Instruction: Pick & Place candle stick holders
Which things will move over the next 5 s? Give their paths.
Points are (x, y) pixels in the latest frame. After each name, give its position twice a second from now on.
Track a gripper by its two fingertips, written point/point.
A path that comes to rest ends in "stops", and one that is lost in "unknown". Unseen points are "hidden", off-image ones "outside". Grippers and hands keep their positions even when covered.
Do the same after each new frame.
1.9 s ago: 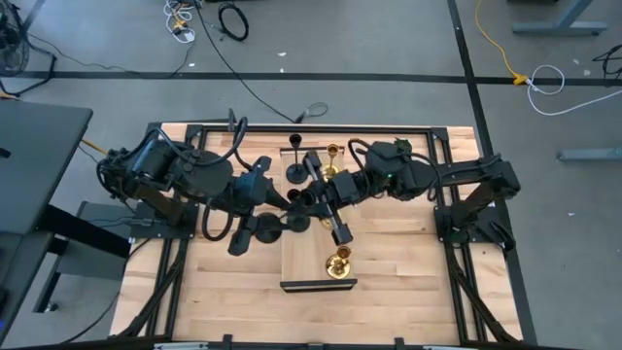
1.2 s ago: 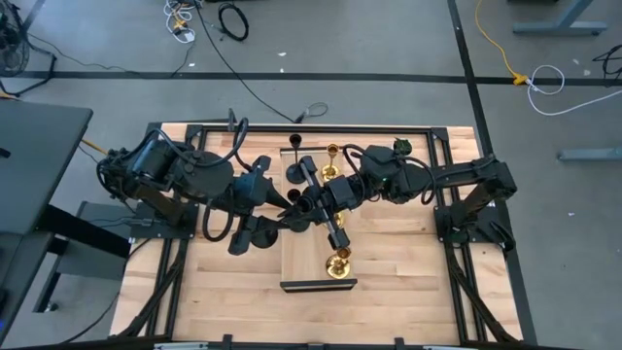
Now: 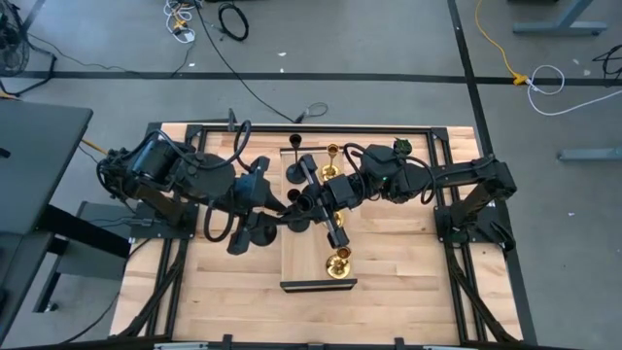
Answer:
short black candlestick holder: (279, 220) (278, 218) (278, 218) (277, 215) (277, 214) (277, 214) (278, 214) (285, 217) (300, 238) (307, 256) (294, 246)
robot's left gripper: (290, 213)/(288, 223) (289, 216)/(289, 218) (289, 216)/(289, 217) (288, 213)/(288, 214) (288, 213)/(288, 214) (288, 213)/(287, 214) (287, 213)/(287, 214) (294, 215)/(294, 216) (310, 235)/(310, 236) (318, 250)/(318, 251) (304, 241)/(304, 242)
robot's right gripper: (280, 218)/(280, 217) (280, 217)/(280, 217) (280, 217)/(280, 217) (284, 226)/(278, 211) (285, 232)/(275, 208) (298, 227)/(289, 206) (326, 222)/(317, 202) (355, 192)/(352, 172) (378, 181)/(378, 162) (383, 182)/(382, 164) (383, 183)/(382, 164)

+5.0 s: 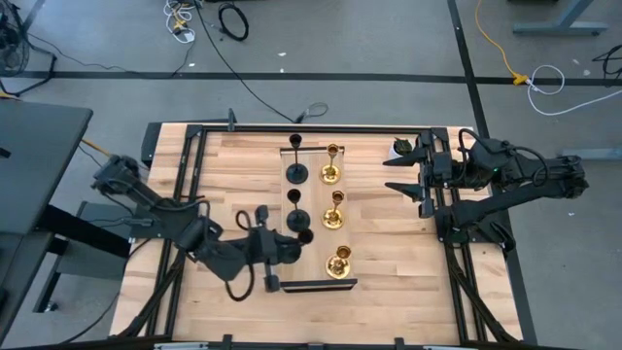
short black candlestick holder: (294, 246) (294, 248) (296, 252) (297, 256) (297, 256) (298, 261) stops
robot's left gripper: (304, 241)/(304, 242) (301, 244)/(301, 244) (297, 251)/(297, 252) (304, 253)/(304, 254) (304, 253)/(304, 256) (304, 254)/(304, 260) (303, 253)/(302, 269) (287, 237)/(290, 253) (268, 216)/(274, 230) (251, 194)/(258, 206) (243, 194)/(247, 203)

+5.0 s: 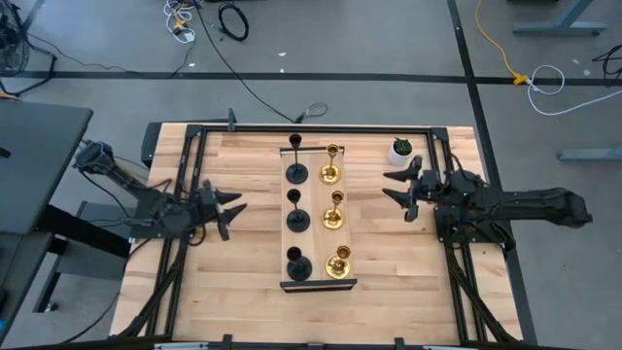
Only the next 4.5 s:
robot's left gripper: (243, 194)/(247, 203) (243, 199)/(246, 207) (244, 201)/(247, 209) (238, 191)/(240, 198) (229, 173)/(232, 178) (228, 168)/(231, 173) stops
robot's right gripper: (381, 187)/(383, 174) (380, 194)/(381, 181) (379, 195)/(381, 182) (389, 189)/(390, 176) (414, 179)/(415, 165) stops

